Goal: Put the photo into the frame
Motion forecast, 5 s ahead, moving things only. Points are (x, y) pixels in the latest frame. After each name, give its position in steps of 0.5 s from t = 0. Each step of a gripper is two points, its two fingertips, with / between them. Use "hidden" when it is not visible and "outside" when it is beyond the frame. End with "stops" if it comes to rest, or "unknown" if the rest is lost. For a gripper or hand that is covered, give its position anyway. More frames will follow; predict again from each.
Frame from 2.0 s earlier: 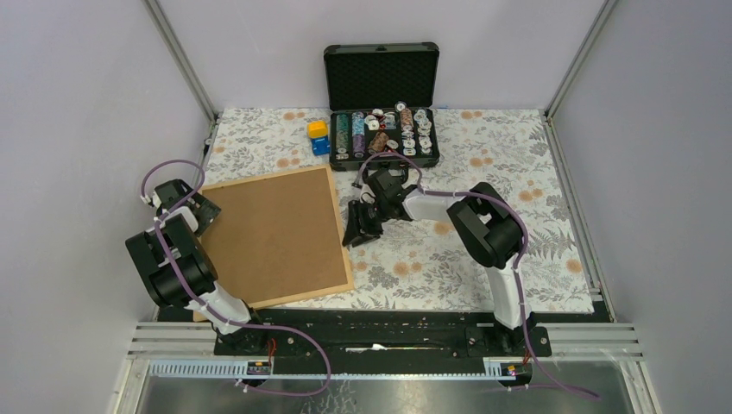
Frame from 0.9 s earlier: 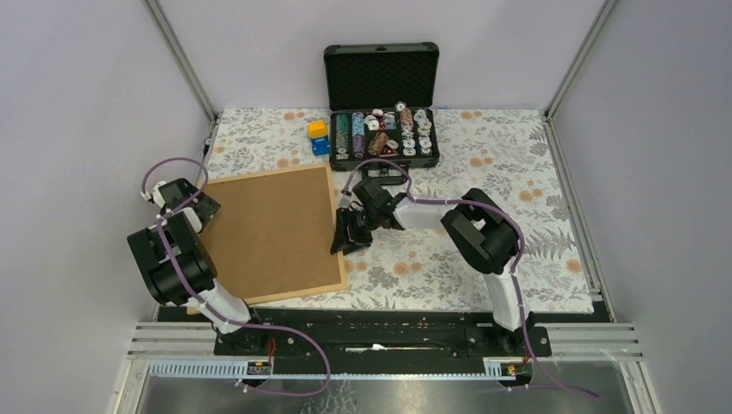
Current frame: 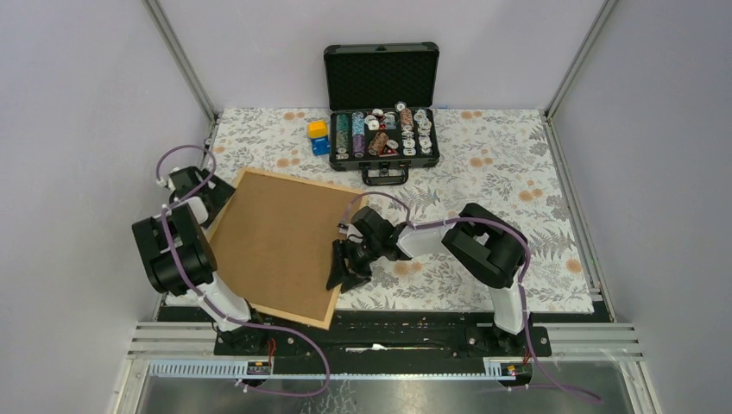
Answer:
wooden picture frame: (282, 240) (307, 234) (313, 237) (313, 237) (314, 238) stops
brown backing board: (282, 240) (307, 234) (313, 237) (313, 237) (314, 238) stops
robot's left gripper: (217, 216)/(234, 193) (252, 200)/(270, 180) (257, 203)/(274, 183) (257, 204)/(274, 183) (258, 205)/(273, 184) (257, 210)/(277, 190) (293, 220)/(321, 210) (286, 245)/(313, 231) (279, 280)/(304, 258) (273, 268)/(299, 247) (237, 239)/(259, 216)
robot's right gripper: (326, 288)/(339, 291) (351, 263)/(368, 268) (359, 239)/(374, 245) (364, 246)/(379, 254) (351, 240)/(365, 248) (346, 247)/(361, 251) (346, 235)/(365, 236) (349, 272)/(374, 259) (344, 312)/(359, 281) (340, 322)/(352, 290) (338, 315)/(354, 287)

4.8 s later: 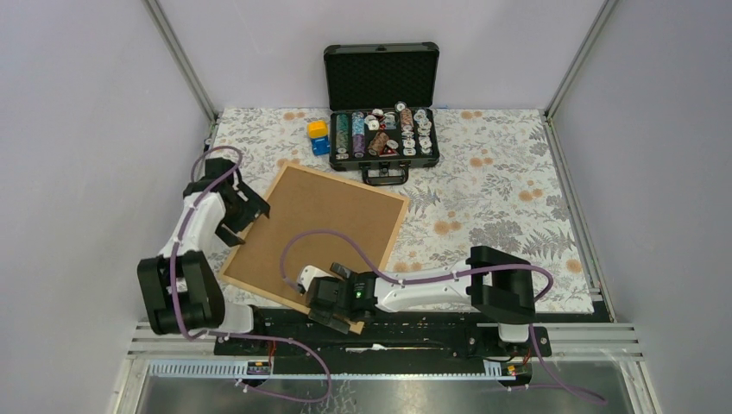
robot's left gripper: (243, 241)/(266, 218) (241, 233)/(266, 213) (238, 214)/(261, 194) (239, 211)/(260, 192) (239, 224)/(257, 202) stops
robot's right gripper: (339, 317)/(354, 286) (339, 314)/(353, 294) (359, 269)/(385, 263) (375, 257)/(392, 263) (362, 239)/(379, 247) (372, 257)/(389, 267) (351, 289)/(366, 299) (354, 291)/(369, 302) (351, 291)/(366, 302) (348, 279)/(361, 289) (347, 282)/(361, 291)

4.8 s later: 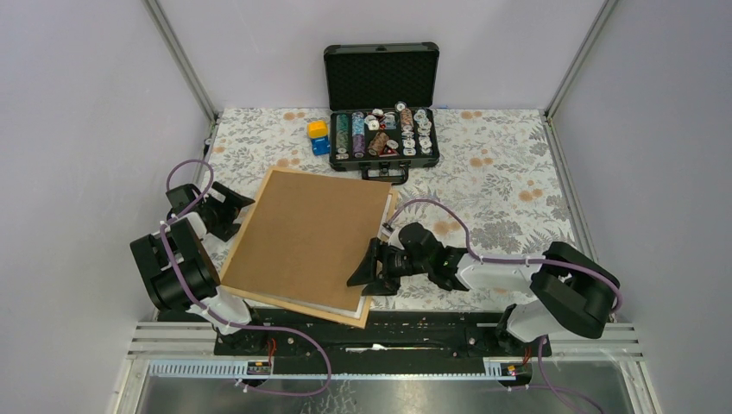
robot's right gripper: (347, 282)/(360, 291) (341, 278)/(357, 284) (340, 271)/(357, 277) (348, 271)/(366, 276) (346, 272)/(365, 276) (348, 266)/(375, 265) (350, 269)/(378, 265) (354, 270)/(381, 267) (354, 273)/(380, 271) (350, 277)/(373, 274) (342, 278)/(362, 278)

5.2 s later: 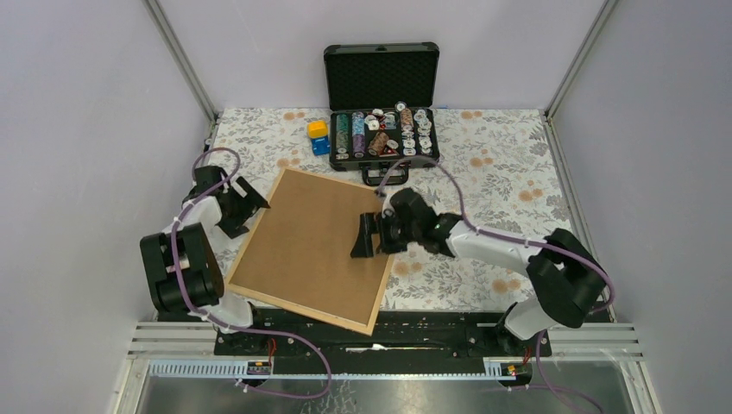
robot's left gripper: (248, 228)/(268, 207) (255, 200)/(278, 182) (261, 193)/(280, 177) (268, 196)/(277, 189) (267, 196)/(278, 187) (258, 204)/(269, 195) stops
robot's right gripper: (351, 255)/(375, 251) (377, 200)/(405, 197) (368, 193)/(394, 190) (369, 191)/(393, 190) (369, 189)/(393, 190) (367, 186)/(391, 186) (367, 190)/(390, 191) (366, 192)/(389, 194) stops

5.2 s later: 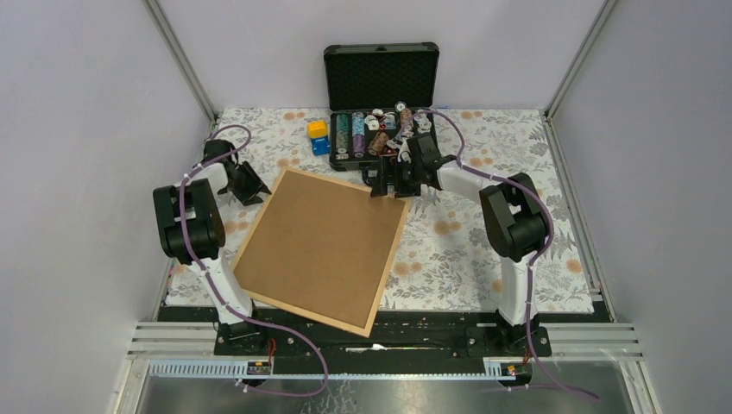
wooden picture frame: (321, 245) (321, 245) (321, 245) (321, 245) (319, 244) (295, 233) (277, 232) (274, 245) (274, 252) stops
brown backing board: (321, 245) (321, 245) (321, 245) (321, 245) (319, 244) (295, 233) (277, 232) (274, 245) (274, 252) stops
robot's left gripper: (263, 201)/(271, 193) (262, 200)/(277, 188) (264, 200)/(278, 187) (267, 199)/(283, 184) (272, 191)/(288, 175) (275, 168)/(290, 154) (282, 157)/(298, 147) (308, 176)/(323, 166) (330, 183)/(347, 173) (287, 210)/(314, 200) (302, 221)/(324, 205)
robot's right gripper: (372, 195)/(395, 196) (378, 207)/(405, 206) (368, 219)/(393, 219) (366, 218)/(391, 219) (389, 239)/(415, 242) (334, 263)/(359, 264) (267, 283)/(290, 284) (332, 240)/(354, 242) (353, 235)/(372, 240) (344, 239)/(363, 240) (336, 231)/(356, 230)

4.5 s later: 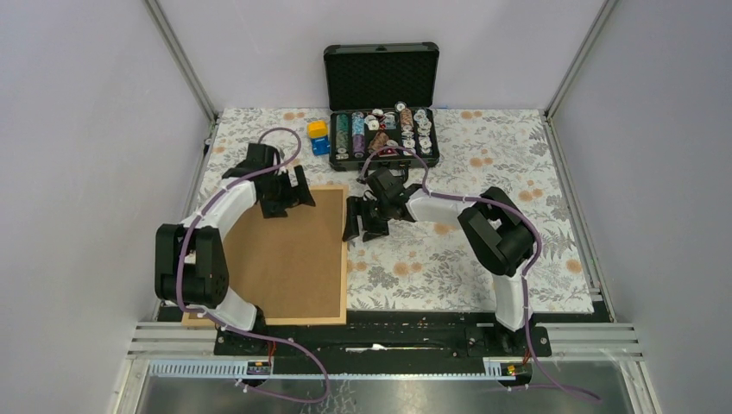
wooden picture frame: (274, 252) (274, 252) (274, 252) (274, 252) (274, 252) (273, 250) (272, 246) (270, 243) (268, 240) stops
brown backing board: (274, 252) (274, 252) (274, 252) (274, 252) (274, 252) (273, 250) (272, 246) (270, 243) (268, 240) stops
robot's left gripper: (287, 214)/(314, 203) (303, 220)/(325, 204) (289, 212)/(312, 196) (214, 223)/(233, 198) (196, 231)/(216, 207) (199, 237)/(220, 214) (200, 241)/(217, 216) (219, 254)/(232, 225) (241, 194)/(264, 174) (280, 181)/(305, 169) (285, 174)/(310, 164)
robot's right gripper: (343, 239)/(363, 239) (335, 229)/(354, 228) (336, 202)/(354, 200) (336, 226)/(361, 225) (329, 228)/(348, 230) (326, 226)/(345, 229) (321, 212)/(339, 214) (305, 193)/(327, 192) (341, 221)/(370, 223) (341, 277)/(356, 285) (338, 274)/(346, 282)

